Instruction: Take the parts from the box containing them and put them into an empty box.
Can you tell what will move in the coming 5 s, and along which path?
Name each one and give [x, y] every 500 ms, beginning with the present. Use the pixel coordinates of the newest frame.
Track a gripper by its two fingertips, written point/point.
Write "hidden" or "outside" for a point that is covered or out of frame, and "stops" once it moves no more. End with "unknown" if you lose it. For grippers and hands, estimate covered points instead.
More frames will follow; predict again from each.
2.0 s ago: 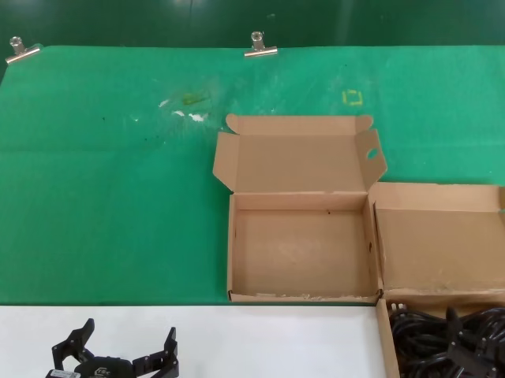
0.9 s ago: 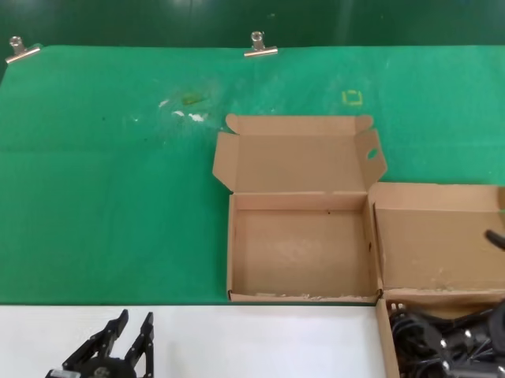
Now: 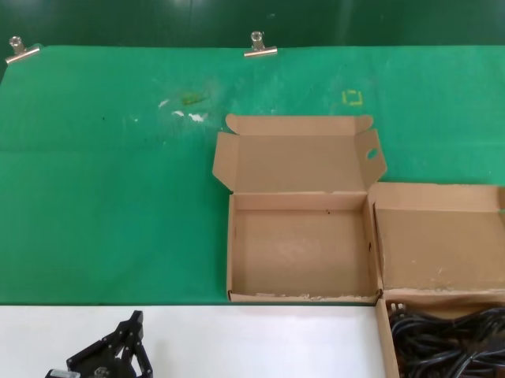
bundled black power cord: [471, 353] [471, 353] [471, 353] [462, 351] [450, 340] [451, 340] [459, 347] stops
right gripper: [461, 376]/[466, 347] [453, 376]/[448, 340] [446, 376]/[435, 329] [443, 365]/[432, 335] [444, 355]/[448, 338] [443, 353]/[440, 335] [450, 357]/[441, 324] [454, 357]/[448, 337] stops

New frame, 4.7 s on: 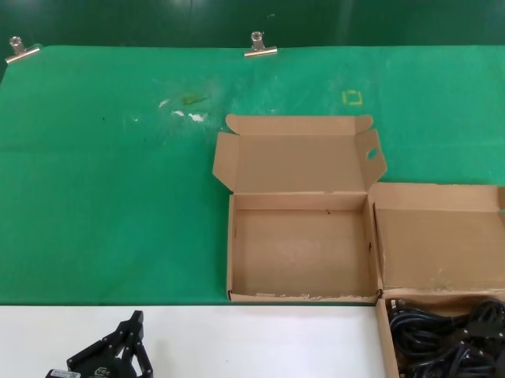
bundled black power cord: [459, 347] [458, 346] [458, 344] [441, 293] [363, 238] [305, 237] [288, 256] [285, 259] stops
left gripper: [136, 311]/[141, 312] [136, 311]/[141, 312] [136, 311]/[141, 312] [136, 311]/[141, 312] [136, 311]/[141, 312] [136, 311]/[141, 312] [136, 311]/[141, 312] [136, 311]/[141, 312] [134, 312]/[141, 312] [119, 315]/[148, 317] [102, 318]/[158, 324]
right gripper: [454, 358]/[447, 338] [454, 356]/[450, 341] [454, 353]/[453, 342] [431, 305]/[434, 291] [354, 254]/[359, 238] [301, 250]/[306, 234] [310, 248]/[306, 214] [320, 247]/[313, 185] [321, 257]/[330, 176] [335, 265]/[370, 191] [354, 273]/[413, 212]

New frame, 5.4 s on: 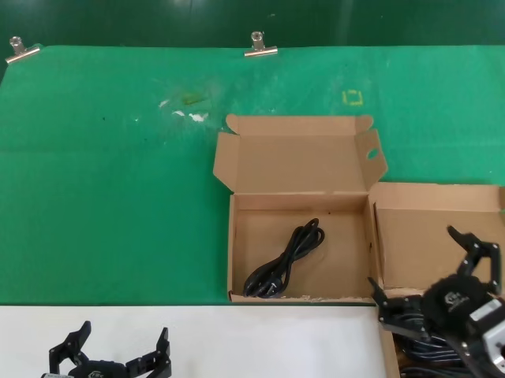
left gripper: [88, 321]/[166, 328] [79, 327]/[166, 333] stops
right gripper: [369, 279]/[448, 228] [416, 298]/[503, 277] [440, 311]/[503, 303] stops

